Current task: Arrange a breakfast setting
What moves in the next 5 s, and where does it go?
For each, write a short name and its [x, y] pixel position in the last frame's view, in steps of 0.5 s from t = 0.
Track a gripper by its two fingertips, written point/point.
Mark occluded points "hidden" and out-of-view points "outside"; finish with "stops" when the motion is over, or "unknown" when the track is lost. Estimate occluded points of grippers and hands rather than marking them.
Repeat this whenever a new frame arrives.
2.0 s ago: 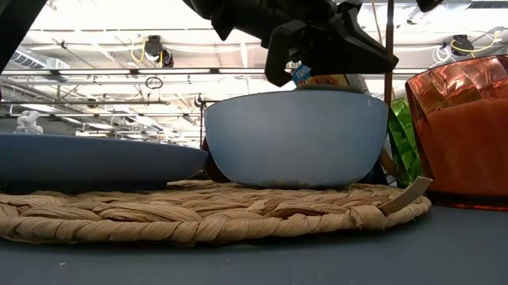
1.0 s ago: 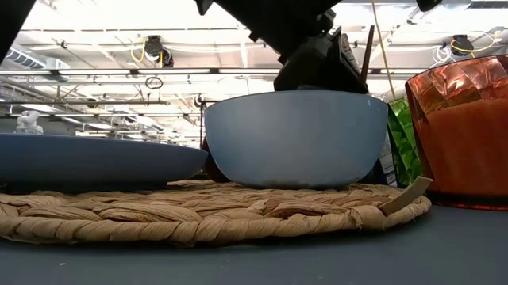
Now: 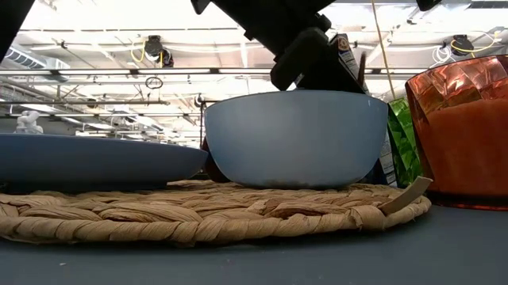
brown wooden utensil: [357, 117] [362, 129] [391, 184] [393, 186] stops
robot's left gripper: [362, 95]/[363, 99] [362, 93]/[364, 98] [370, 84]/[372, 90] [355, 66]/[357, 71] [270, 27]/[270, 27] outside outside [112, 23]/[112, 23] [118, 42]/[118, 42] [122, 54]/[122, 54] [122, 54]/[122, 54]
robot's right gripper: outside outside outside outside outside outside outside outside outside outside [446, 2]/[443, 5]

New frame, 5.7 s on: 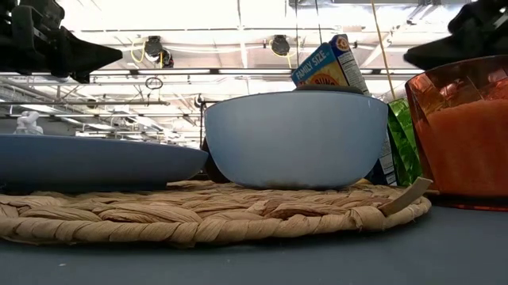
robot's right gripper: [414, 56]/[412, 59] [398, 75]/[396, 77] [390, 82]/[389, 84] [389, 91]/[388, 92] [389, 106]/[388, 107] [385, 93]/[384, 95] [385, 60]/[384, 62] [359, 36]/[358, 38] [353, 43]/[352, 46] [381, 63]/[380, 65] [394, 79]/[393, 81]

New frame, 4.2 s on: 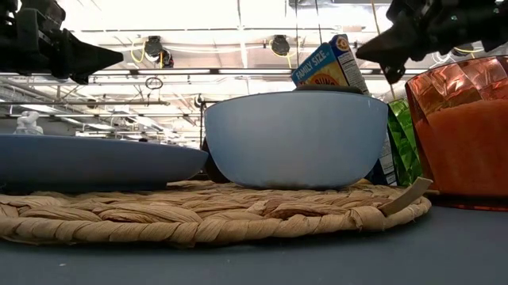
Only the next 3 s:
robot's right gripper: [358, 52]/[357, 54] [391, 65]/[390, 68] [396, 87]/[394, 89] [400, 77]/[398, 79] [395, 87]/[393, 88] stops

